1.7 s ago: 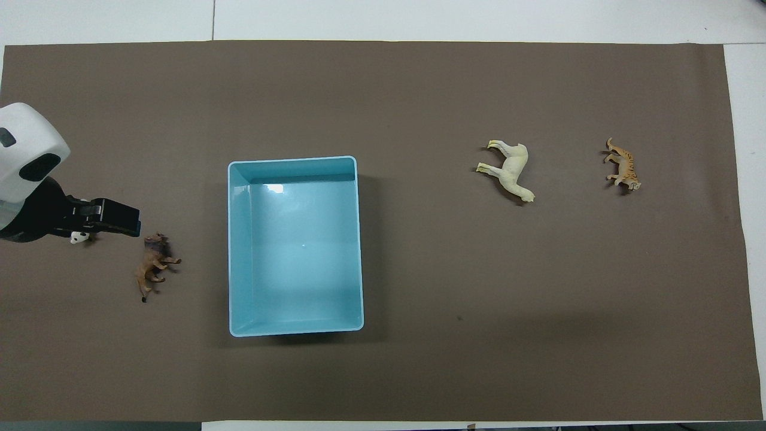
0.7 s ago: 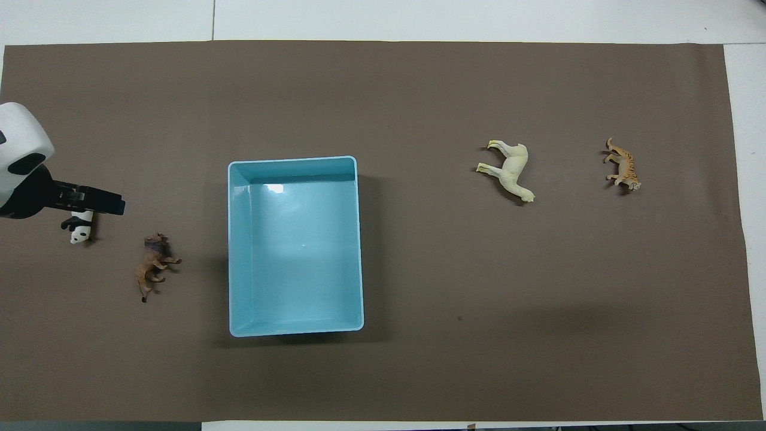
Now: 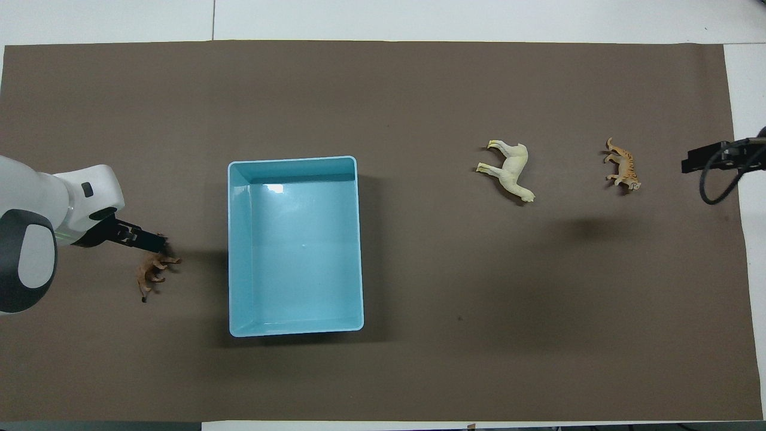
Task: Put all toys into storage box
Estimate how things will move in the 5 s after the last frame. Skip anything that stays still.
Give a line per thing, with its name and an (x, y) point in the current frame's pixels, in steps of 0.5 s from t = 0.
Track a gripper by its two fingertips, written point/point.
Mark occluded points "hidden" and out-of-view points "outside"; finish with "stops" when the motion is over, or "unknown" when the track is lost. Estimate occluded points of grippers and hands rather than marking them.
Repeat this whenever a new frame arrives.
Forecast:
brown toy lion: (154, 263) (154, 263) (154, 263) (155, 264) (167, 250) (203, 222) (279, 239) (322, 248) (322, 248) hidden hidden
orange toy tiger: (622, 165) (622, 165) (622, 165) (622, 165) (622, 165) (626, 164) (646, 155) (562, 167) (394, 196) hidden hidden
robot's left gripper: (158, 242)/(115, 228) (175, 258)/(136, 242) (175, 261)/(137, 246) (177, 267)/(140, 254) (170, 256)/(149, 249) (209, 219)/(189, 217) (273, 233)/(227, 233) (146, 195)/(92, 185) (92, 189)/(46, 183) (92, 209)/(49, 207) (94, 215)/(52, 216)
robot's right gripper: (734, 167)/(681, 166) (680, 146)/(634, 147) (647, 146)/(605, 148) (635, 156)/(595, 162) (629, 159)/(604, 163) (628, 158)/(605, 162) (653, 147)/(627, 151) (606, 144)/(574, 141) (370, 206)/(338, 193) (315, 236)/(285, 226) (371, 221)/(326, 197)

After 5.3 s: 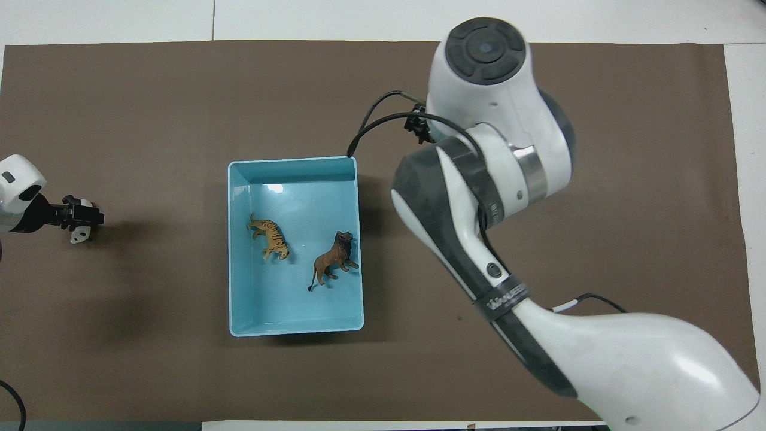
toy panda: (79, 220) (79, 220) (79, 217) (89, 202) (144, 187) (277, 243) (311, 232) (311, 232) hidden hidden (323, 225)
cream toy llama: hidden hidden (510, 169) (510, 169) (514, 169) (529, 160) (530, 159) hidden hidden hidden (291, 235)
robot's left gripper: (97, 217)/(56, 219) (99, 228)/(58, 230) (99, 228)/(71, 229) (96, 211)/(69, 211) (166, 199)/(133, 201) (261, 240)/(215, 242) (209, 210)/(152, 214) (100, 187)/(33, 193) (81, 185)/(12, 192) (89, 188)/(21, 193) (92, 189)/(24, 192)
robot's right gripper: (465, 166)/(421, 140) (528, 163)/(487, 146) (533, 172)/(493, 158) (536, 172)/(497, 159) (521, 168)/(504, 161) (538, 159)/(519, 153) (527, 160)/(504, 151) (345, 211)/(321, 200) (307, 227)/(284, 219) (335, 221)/(289, 196) (509, 127)/(455, 104)

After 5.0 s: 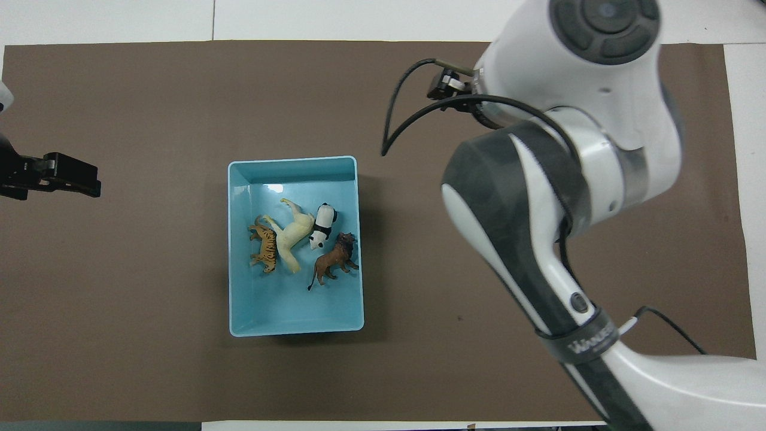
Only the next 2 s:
robot's left gripper: (93, 188)/(24, 192) (93, 193)/(26, 194) (94, 196)/(26, 197) (101, 227)/(33, 227) (96, 243)/(29, 244)
robot's right gripper: (495, 130)/(442, 106) (642, 117)/(584, 113) outside/(720, 197) outside outside

